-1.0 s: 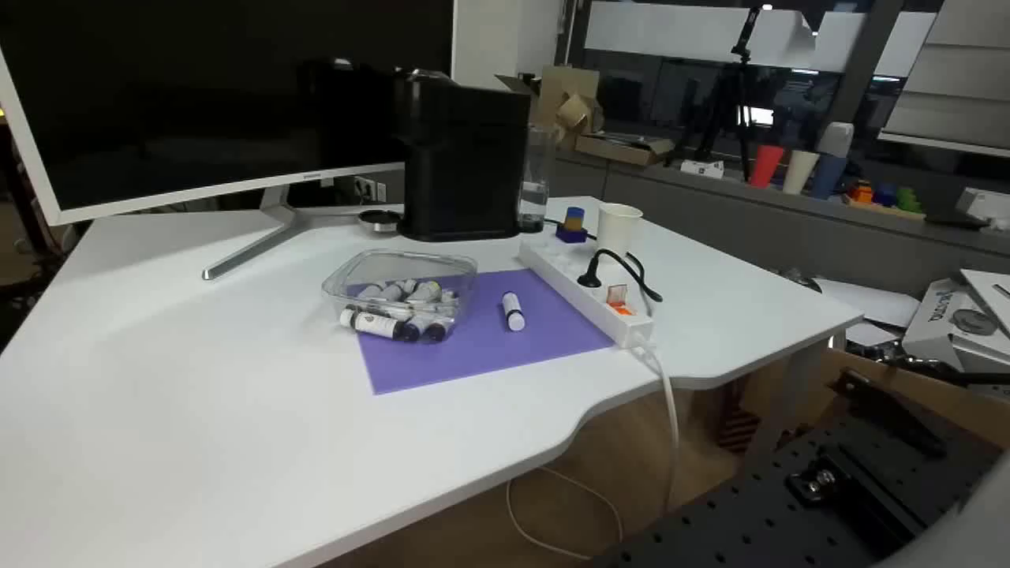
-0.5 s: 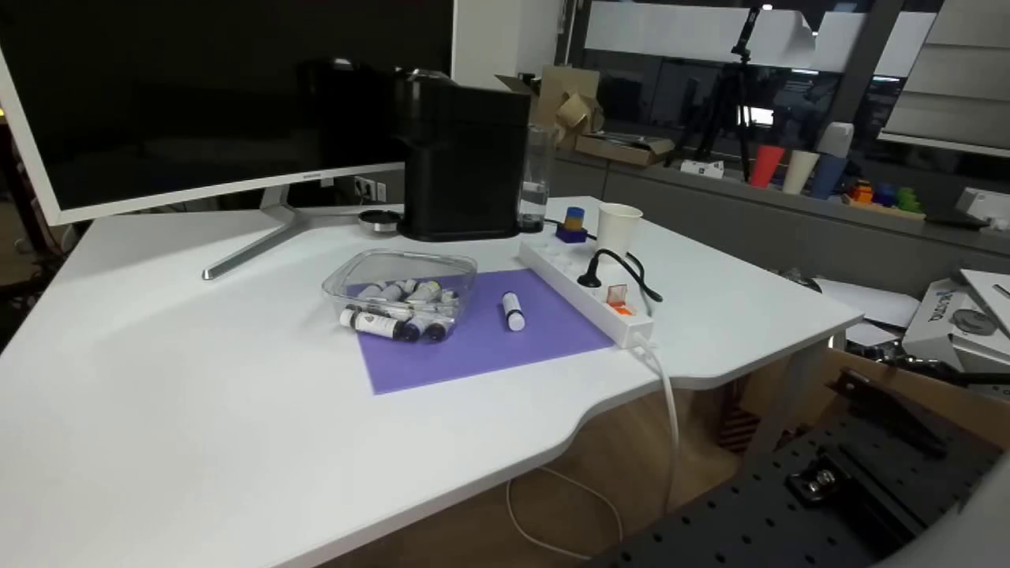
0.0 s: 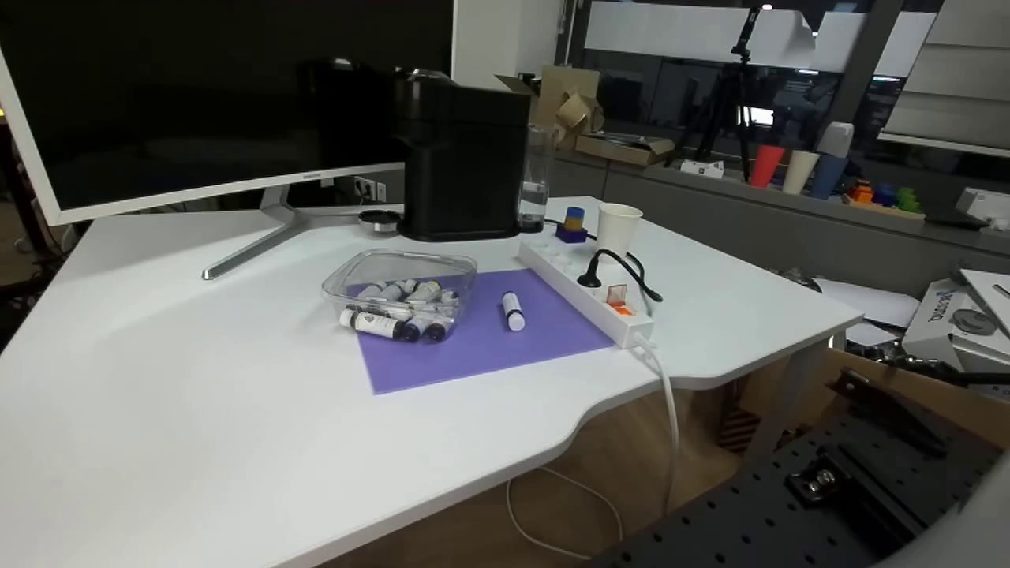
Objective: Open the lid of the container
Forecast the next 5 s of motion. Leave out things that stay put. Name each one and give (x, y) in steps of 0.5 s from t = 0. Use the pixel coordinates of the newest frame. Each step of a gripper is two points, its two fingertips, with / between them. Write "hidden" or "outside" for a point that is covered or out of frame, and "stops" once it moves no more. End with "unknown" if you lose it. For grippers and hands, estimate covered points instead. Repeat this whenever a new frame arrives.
black robot gripper: outside outside (464, 90)/(522, 46) (465, 110)/(519, 65) (478, 196)/(511, 134) (476, 256)/(494, 183) (475, 274)/(489, 198) (469, 287)/(478, 246) (462, 305)/(469, 293) (460, 315)/(467, 310) (463, 318)/(469, 313)

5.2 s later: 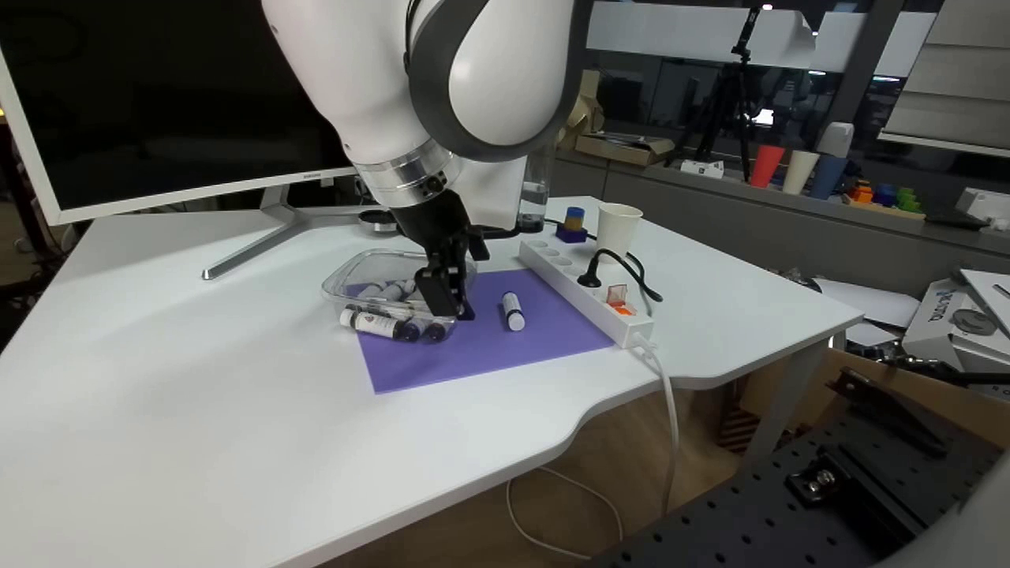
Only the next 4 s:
clear plastic lid: (399, 281) (398, 276) (396, 262) (395, 245) (402, 228) (424, 212) (428, 231) (433, 249) (436, 260)
black robot gripper: (464, 319)/(470, 314) (461, 314)/(467, 310) (456, 302)/(462, 297) (449, 281)/(455, 277) (438, 241)/(446, 236) (436, 195)/(452, 188) (431, 158)/(473, 152) (426, 121)/(494, 116) (423, 99)/(507, 95)

